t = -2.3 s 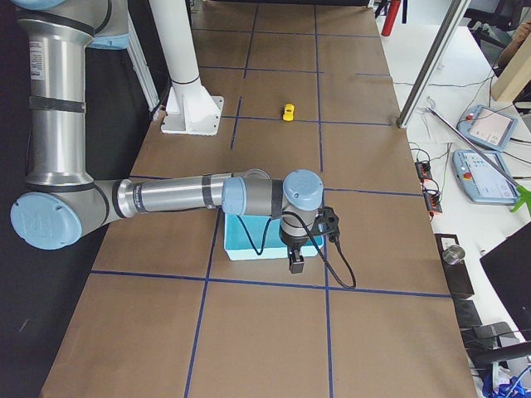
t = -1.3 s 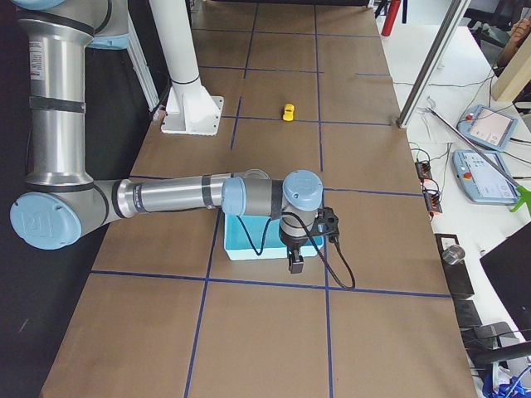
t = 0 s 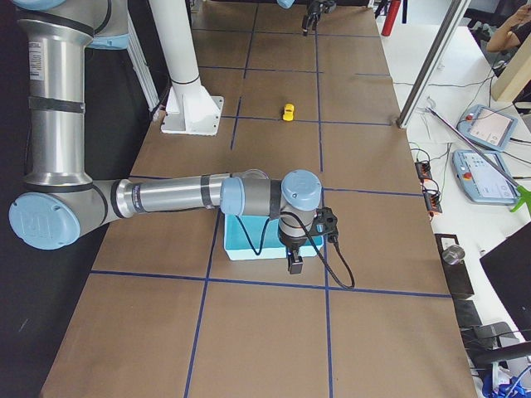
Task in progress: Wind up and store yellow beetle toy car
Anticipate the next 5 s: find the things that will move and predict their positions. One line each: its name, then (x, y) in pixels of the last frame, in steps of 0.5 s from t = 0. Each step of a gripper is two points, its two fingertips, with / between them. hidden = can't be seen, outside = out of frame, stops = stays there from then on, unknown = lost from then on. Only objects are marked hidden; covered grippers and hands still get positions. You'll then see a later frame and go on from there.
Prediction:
robot's left gripper: (314, 47)/(305, 51) (306, 72)/(292, 75) (294, 94)/(277, 94) (294, 105)/(275, 105) (298, 110)/(280, 108) (299, 116)/(281, 113) (297, 121)/(279, 119) (295, 124)/(282, 123) (295, 125)/(286, 124) (296, 126)/(286, 125) (297, 129)/(287, 128)
robot's right gripper: (286, 241)/(292, 270) (289, 241)/(294, 269) (291, 249)/(299, 277) (277, 261)/(283, 291) (272, 264)/(277, 294) (266, 266)/(270, 296) (266, 264)/(270, 294) (269, 261)/(274, 291) (273, 257)/(278, 287) stops

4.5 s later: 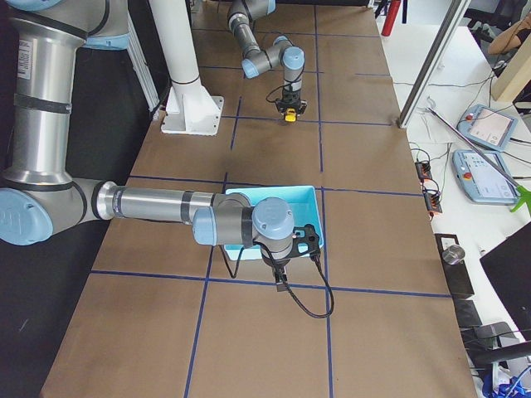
yellow beetle toy car: (290, 114) (291, 115) (293, 116) (295, 114) (296, 112) (296, 109) (297, 105) (296, 103) (295, 101) (296, 99) (296, 97)
robot's left gripper: (296, 126)/(286, 125) (297, 129)/(287, 128) (299, 128)/(289, 128) (301, 127)/(291, 126) (302, 125)/(292, 125) (302, 122)/(292, 121) (302, 119)/(293, 118) (302, 116)/(292, 115) (301, 114)/(291, 114) (302, 112)/(292, 111) (301, 108)/(292, 108)
robot's right gripper: (276, 254)/(282, 284) (275, 256)/(280, 286) (273, 258)/(278, 288) (272, 258)/(276, 288) (270, 265)/(274, 294) (278, 261)/(283, 290) (280, 259)/(286, 288) stops

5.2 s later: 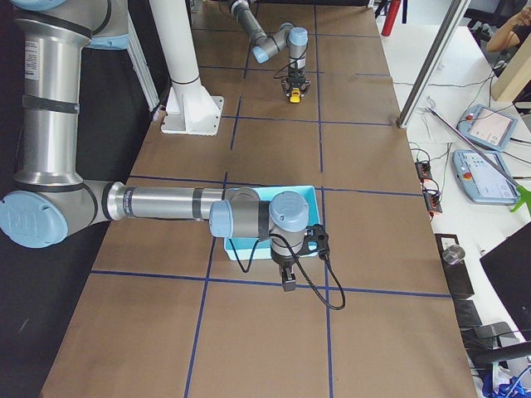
yellow beetle toy car: (295, 95) (293, 100) (291, 105) (278, 156) (272, 177) (270, 184) (269, 188) stops
robot's left gripper: (301, 108)/(292, 108) (300, 107)/(291, 107) (305, 105)/(288, 104) (305, 105)/(288, 103) (306, 100)/(290, 99) (310, 95)/(294, 95) (321, 83)/(305, 85) (326, 61)/(312, 64) (320, 32)/(311, 35) (313, 11)/(308, 16) (309, 8)/(308, 14)
robot's right gripper: (281, 257)/(287, 286) (281, 257)/(287, 286) (281, 257)/(287, 286) (281, 256)/(287, 285) (281, 256)/(287, 285) (281, 256)/(287, 285) (285, 238)/(294, 265) (281, 196)/(296, 216) (270, 169)/(290, 181) (264, 170)/(285, 174) (254, 179)/(275, 182)

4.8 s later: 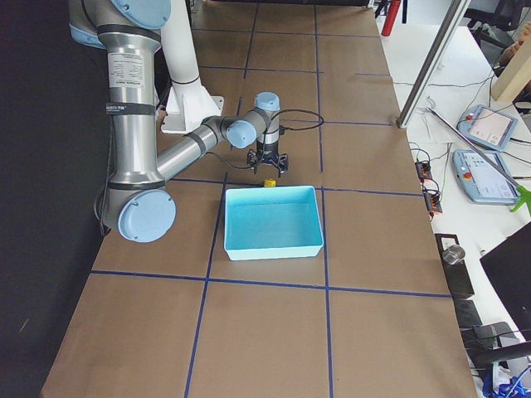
yellow beetle toy car: (269, 188) (269, 188) (269, 188) (268, 186) (268, 187) (270, 197) (271, 206) (272, 217) (273, 229) stops
robot's right gripper: (256, 175)/(278, 179) (254, 184)/(275, 186) (255, 187)/(276, 189) (259, 188)/(275, 189) (265, 179)/(275, 180) (266, 169)/(277, 170) (266, 195)/(278, 195) (269, 219)/(281, 220) (266, 228)/(278, 228) (267, 229)/(278, 229) (261, 222)/(282, 223)

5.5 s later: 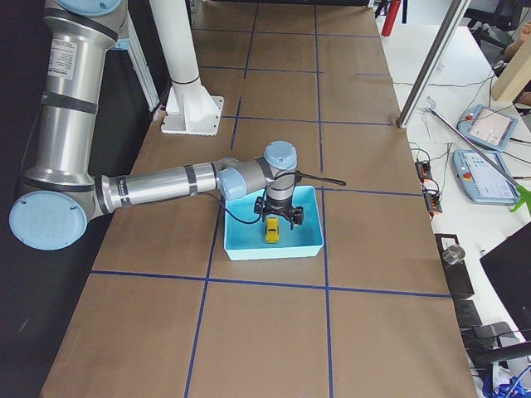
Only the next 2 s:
robot's right gripper: (265, 220)/(290, 226) (263, 246)/(285, 268) (258, 261)/(258, 293) (263, 272)/(261, 304) (269, 266)/(266, 298)

